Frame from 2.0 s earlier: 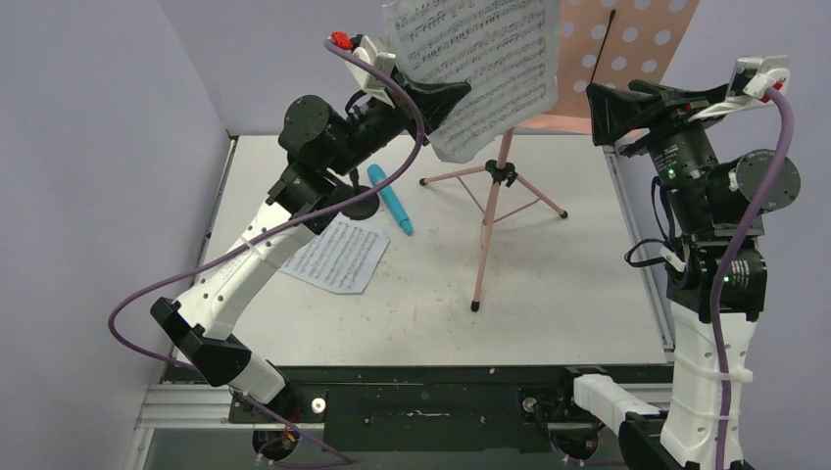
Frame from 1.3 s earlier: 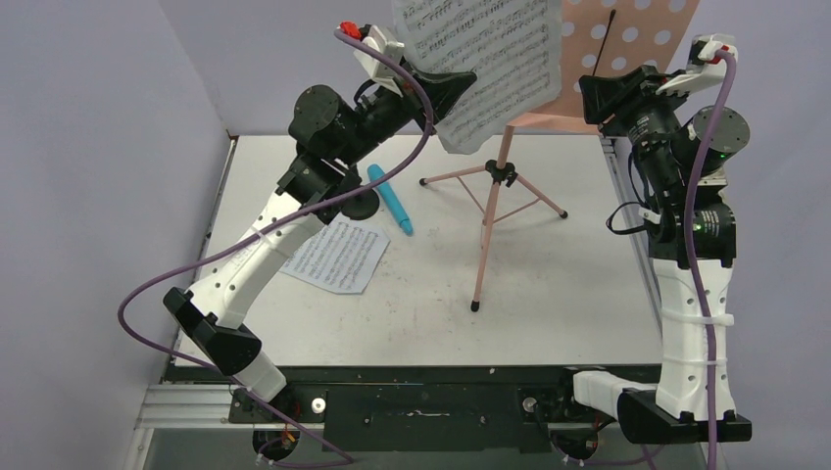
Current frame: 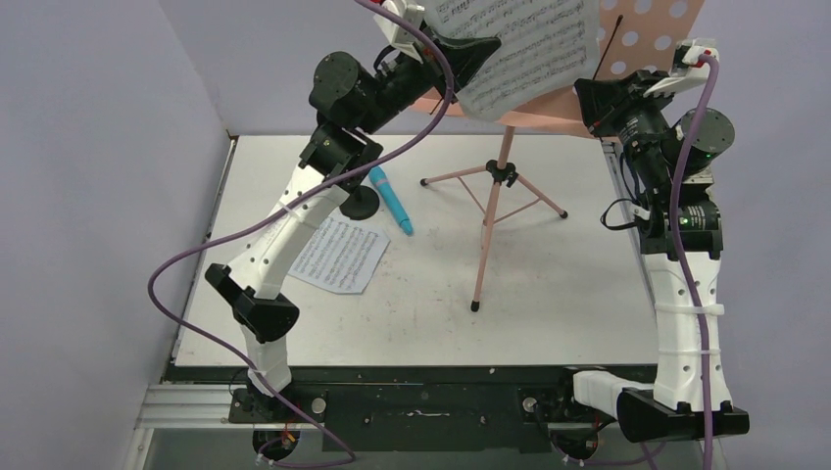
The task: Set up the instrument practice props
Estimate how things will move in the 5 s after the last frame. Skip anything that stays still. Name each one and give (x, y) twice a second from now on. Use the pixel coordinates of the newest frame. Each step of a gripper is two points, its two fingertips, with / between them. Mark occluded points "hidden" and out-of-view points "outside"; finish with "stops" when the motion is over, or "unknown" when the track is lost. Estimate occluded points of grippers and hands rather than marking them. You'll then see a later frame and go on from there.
sheet music page: (517, 36) (528, 36) (547, 44) (563, 49) (570, 49) (580, 49) (592, 49) (601, 50) (610, 55) stops
black page-holder wire: (597, 77) (592, 79) (589, 82) stops
robot's left gripper: (500, 37)/(500, 37) (507, 37)/(507, 37) (528, 52)/(529, 53) (528, 52)/(532, 58) (510, 85)/(514, 90) (507, 78)/(507, 78) (523, 80)/(523, 80) (533, 77)/(533, 77) (537, 78)/(541, 83) (513, 94)/(534, 124) (452, 120)/(474, 168)

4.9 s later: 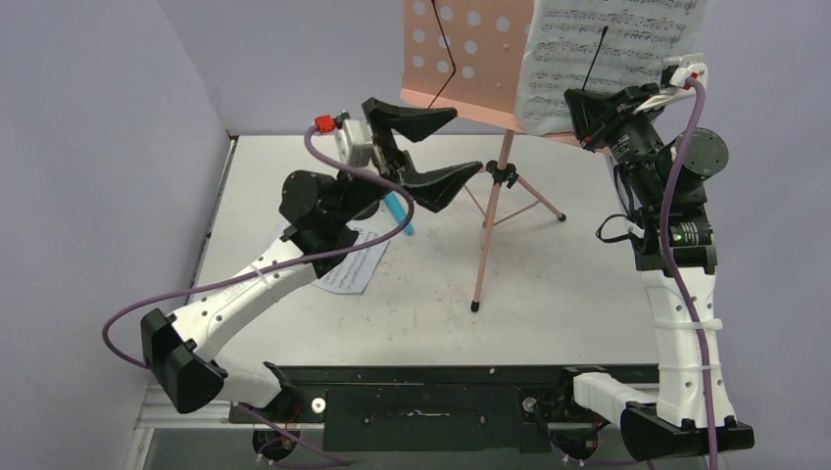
robot's left gripper: (458, 113)/(480, 161) (432, 187)/(454, 224) (418, 207)/(442, 239) (412, 231)/(437, 255) (394, 245)/(422, 257) (366, 251)/(396, 248) (335, 265)/(363, 249) (306, 292)/(328, 267) (295, 288)/(309, 262) (302, 276)/(313, 251) (309, 268)/(319, 244)
robot's right gripper: (568, 92)/(569, 92) (566, 95)/(570, 94) (564, 101)/(584, 97) (562, 128)/(585, 123) (541, 177)/(561, 172) (518, 225)/(535, 222) (509, 242)/(524, 242) (508, 244)/(524, 244) (507, 244)/(524, 244) (509, 240)/(526, 240) (510, 238)/(527, 238)

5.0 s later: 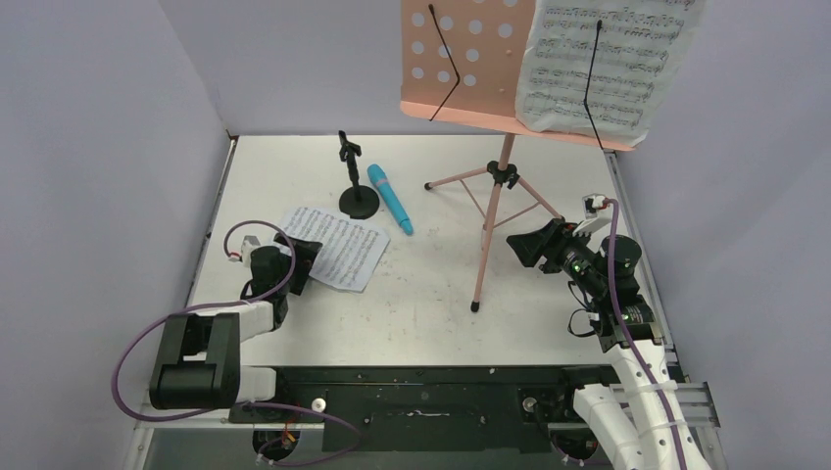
sheet music page: (327, 248) (328, 247) (329, 245) (335, 242) (399, 241) (437, 290) (444, 300) (447, 288) (445, 281) (428, 264) (429, 266)
robot's left gripper: (309, 268)/(319, 244) (314, 260)/(321, 242) (318, 253)/(319, 249) (327, 237)/(327, 237) (392, 234)/(392, 234) (426, 298)/(426, 298) (439, 305)/(439, 305) (437, 295)/(437, 295) (429, 290)/(429, 290) (412, 283)/(412, 283) (414, 289)/(414, 289)
robot's right gripper: (510, 237)/(527, 238) (510, 238)/(527, 239) (511, 239)/(528, 239) (511, 239)/(528, 240) (506, 239)/(526, 239) (502, 242)/(529, 240) (502, 245)/(528, 243) (496, 251)/(520, 244) (494, 249)/(515, 237) (481, 263)/(492, 246) (463, 279)/(467, 255)

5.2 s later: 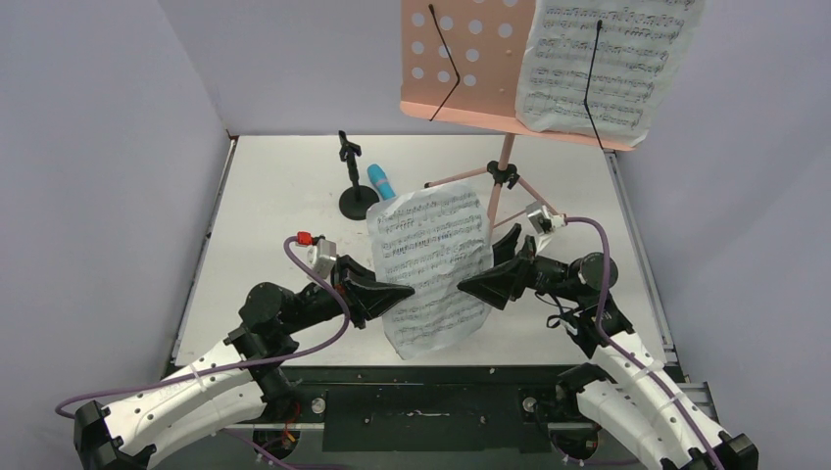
sheet music page: (431, 267) (436, 268) (439, 270) (439, 268) (442, 263) (451, 255) (462, 241) (477, 207) (492, 174) (500, 132) (502, 91)
robot's left gripper: (414, 289)/(414, 289) (413, 288)/(413, 288) (414, 285)/(414, 285) (409, 273)/(416, 289) (400, 259)/(416, 290) (362, 249)/(385, 256) (349, 273)/(376, 265) (341, 263)/(371, 255) (354, 194)/(384, 194) (377, 128)/(400, 136) (406, 94)/(426, 104)
robot's right gripper: (460, 282)/(461, 264) (461, 282)/(462, 268) (459, 281)/(460, 275) (459, 278)/(459, 278) (460, 277)/(460, 277) (463, 270)/(463, 270) (471, 261)/(471, 260) (479, 239)/(479, 238) (495, 206)/(495, 206) (514, 172)/(514, 172) (496, 123)/(496, 123)

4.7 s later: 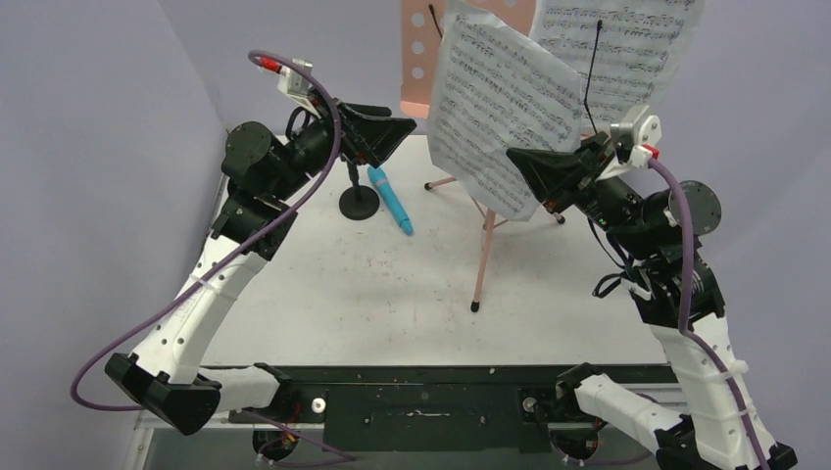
sheet music page: (503, 110) (508, 78) (544, 67) (569, 60) (570, 60) (558, 61) (549, 61) (530, 57) (512, 52) (497, 47) (484, 44)
robot's left gripper: (393, 110)/(414, 120) (417, 81)/(435, 90) (444, 83)/(461, 90) (449, 68)/(463, 72) (466, 77)/(473, 78) (463, 76)/(472, 78) (466, 75)/(467, 75) stops
robot's right gripper: (506, 149)/(506, 148) (513, 100)/(514, 100) (550, 87)/(551, 86) (557, 84)/(557, 84) (556, 86)/(556, 86) (543, 84)/(544, 84) (541, 83)/(541, 82) (532, 75)/(532, 75) (522, 63)/(522, 63) (510, 55)/(510, 54) (499, 45)/(500, 45)

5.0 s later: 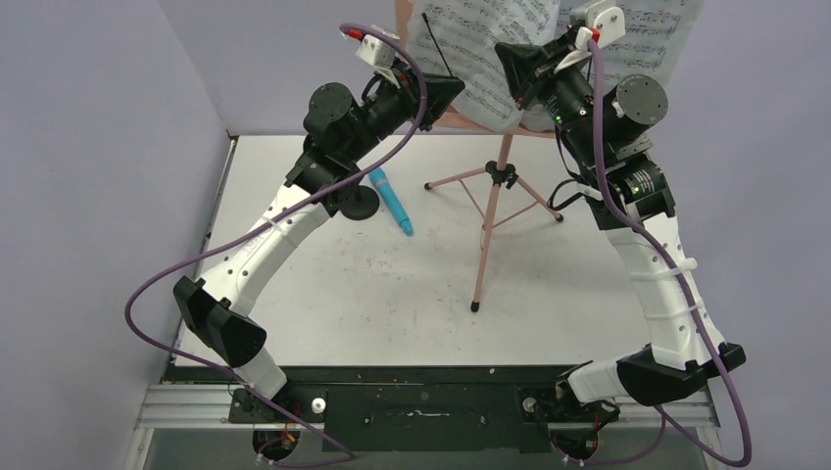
sheet music page: (483, 44) (470, 42) (461, 44) (463, 50) (470, 52) (471, 51) (464, 46) (461, 36) stops
robot's left gripper: (464, 81)/(464, 81) (465, 82)/(465, 82) (465, 82)/(467, 83) (462, 84)/(467, 87) (462, 84)/(467, 87) (462, 84)/(467, 87) (463, 84)/(463, 84) (465, 85)/(465, 85) (465, 86)/(465, 86) (458, 84)/(465, 88) (451, 67)/(456, 68)
robot's right gripper: (497, 45)/(498, 45) (484, 44)/(484, 44) (476, 45)/(479, 43) (479, 63)/(489, 57) (498, 75)/(510, 70) (489, 102)/(492, 101) (498, 94)/(498, 94) (500, 79)/(500, 79) (493, 77)/(494, 76) stops

